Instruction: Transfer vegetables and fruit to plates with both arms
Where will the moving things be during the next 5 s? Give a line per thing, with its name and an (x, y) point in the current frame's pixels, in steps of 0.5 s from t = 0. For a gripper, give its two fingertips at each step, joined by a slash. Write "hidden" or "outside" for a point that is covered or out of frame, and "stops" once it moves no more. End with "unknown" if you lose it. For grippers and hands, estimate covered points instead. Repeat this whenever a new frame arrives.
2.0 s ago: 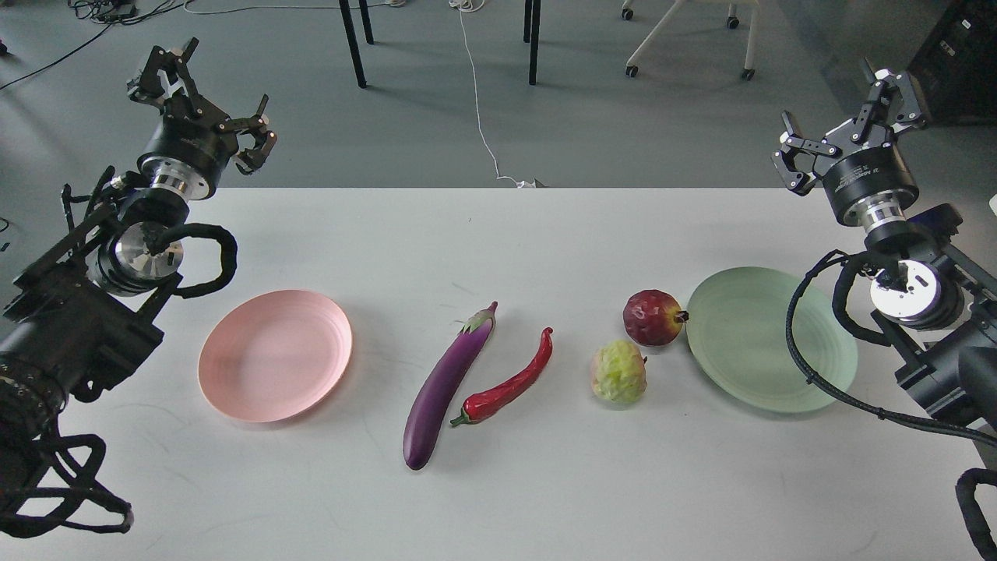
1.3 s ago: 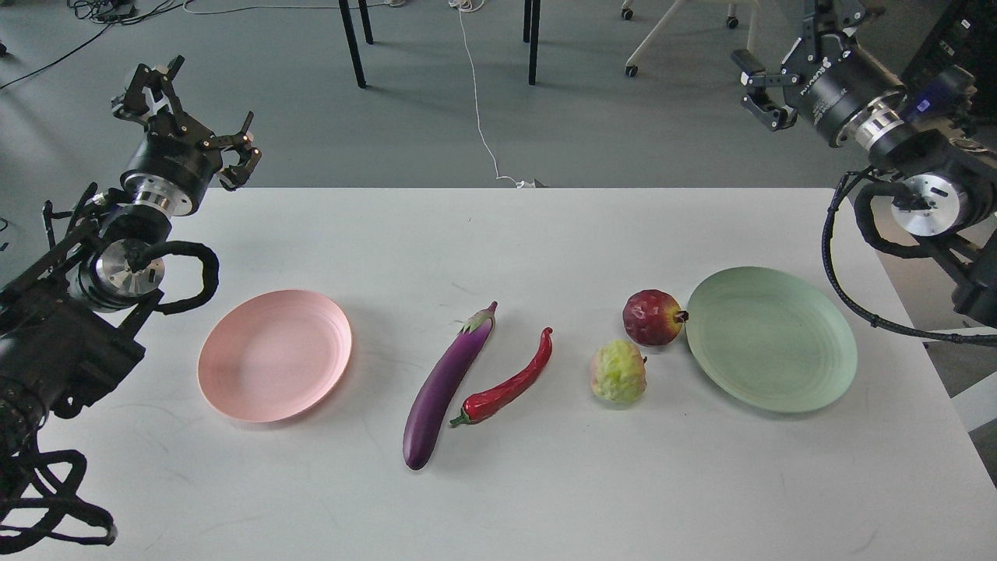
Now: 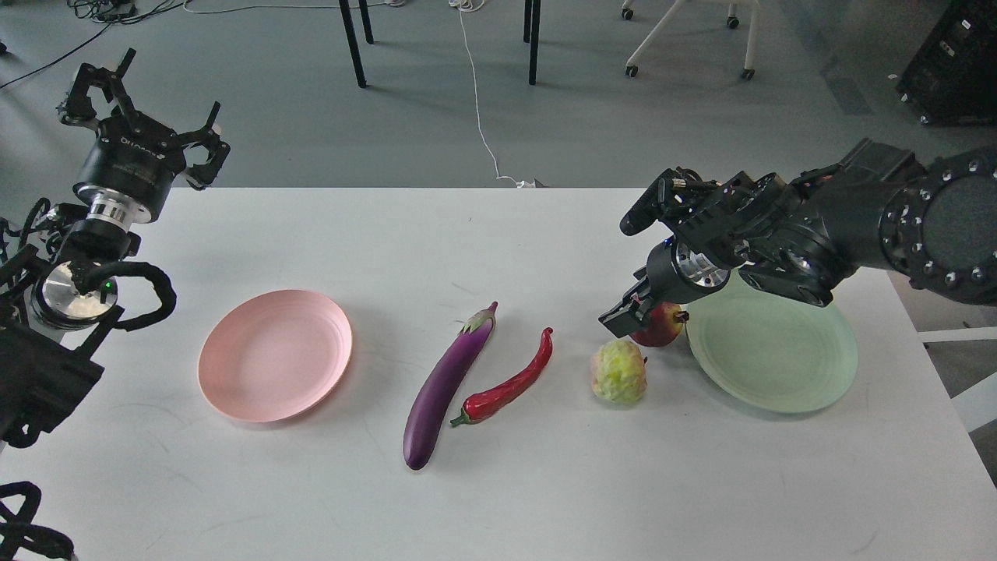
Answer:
dark red pomegranate: (653, 318) (693, 303) (734, 287) (756, 287) hidden hidden hidden (763, 288) stops
bumpy pale green fruit: (618, 372) (618, 372) (618, 372) (618, 372) (618, 372) (618, 372) (626, 356) (662, 310) (756, 340) (768, 362) (768, 362)
robot's left gripper: (129, 53)/(208, 101) (117, 51)/(197, 99) (107, 48)/(188, 97) (111, 49)/(191, 98) (109, 47)/(189, 96) (97, 44)/(178, 94) (82, 43)/(165, 94) (71, 41)/(156, 92) (79, 39)/(162, 91) (85, 18)/(169, 73) outside/(224, 62)
robot's right gripper: (613, 322)/(645, 281) (645, 325)/(661, 301) (706, 277)/(729, 253) (758, 312)/(800, 275) (710, 263)/(755, 228) (612, 346)/(646, 305) (608, 391)/(623, 367) (657, 298)/(678, 277) (743, 349)/(775, 324) (754, 344)/(800, 313) (679, 180)/(729, 171)

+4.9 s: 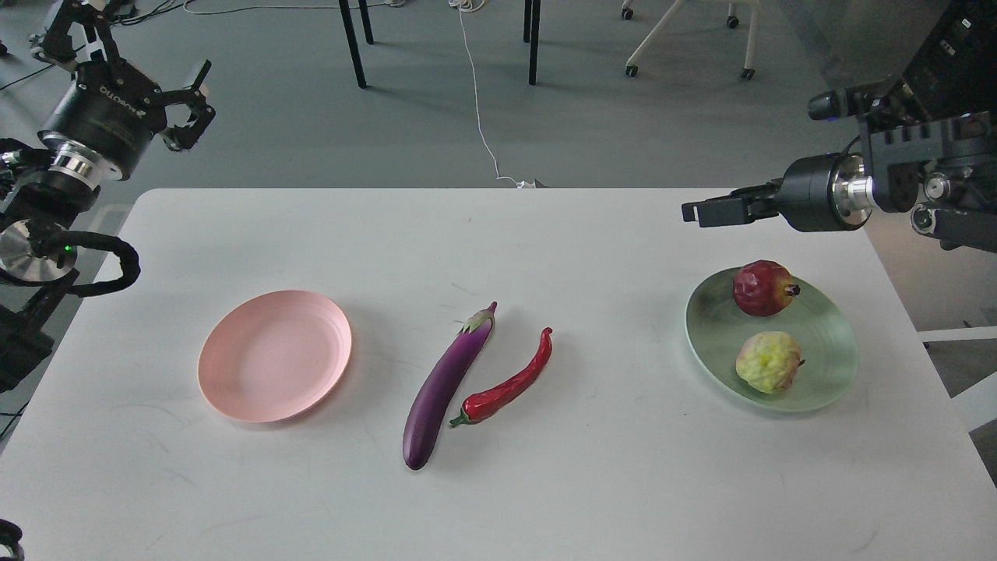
long purple eggplant: (444, 385) (444, 385) (444, 385) (437, 380) (426, 372) (330, 337) (265, 335) (258, 344) stops
red chili pepper: (509, 383) (509, 383) (509, 383) (509, 383) (509, 383) (509, 383) (509, 383) (509, 383) (509, 383) (509, 383) (507, 347)
robot's left gripper: outside/(206, 58) outside/(348, 73) (464, 243)/(422, 243) (496, 330)/(459, 299) (471, 338)/(463, 331) (390, 263)/(383, 260) (266, 287)/(239, 281) (313, 274)/(269, 263) (536, 311)/(499, 280) (541, 390)/(524, 365) (517, 364)/(511, 356)
robot's right gripper: (688, 207)/(738, 194) (699, 7)/(708, 60) outside/(796, 54) (872, 118)/(796, 163) (882, 130)/(806, 174) (894, 125)/(816, 169) (893, 123)/(815, 168) (904, 128)/(825, 173) (930, 126)/(849, 172) (943, 122)/(860, 169) (944, 123)/(861, 169)

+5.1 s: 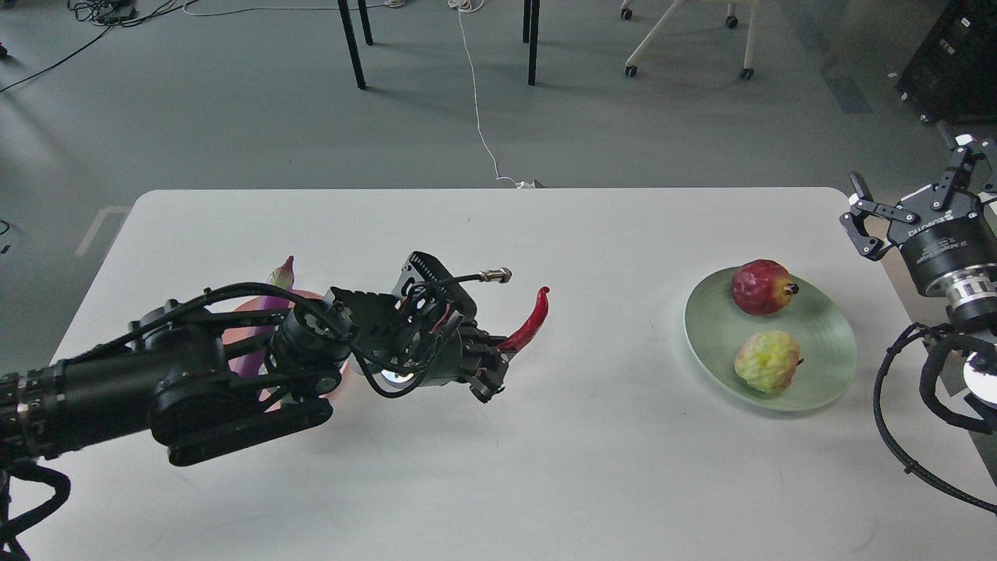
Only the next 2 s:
red chili pepper: (506, 341) (301, 337) (304, 352) stops
robot's left gripper: (510, 344)/(504, 337) (316, 330)/(301, 320) (317, 338)/(274, 316) (396, 147)/(367, 190) (299, 30)/(344, 96)
robot's right gripper: (945, 123)/(862, 169) (950, 120)/(867, 167) (949, 121)/(867, 168) (966, 99)/(879, 147) (901, 91)/(819, 134)

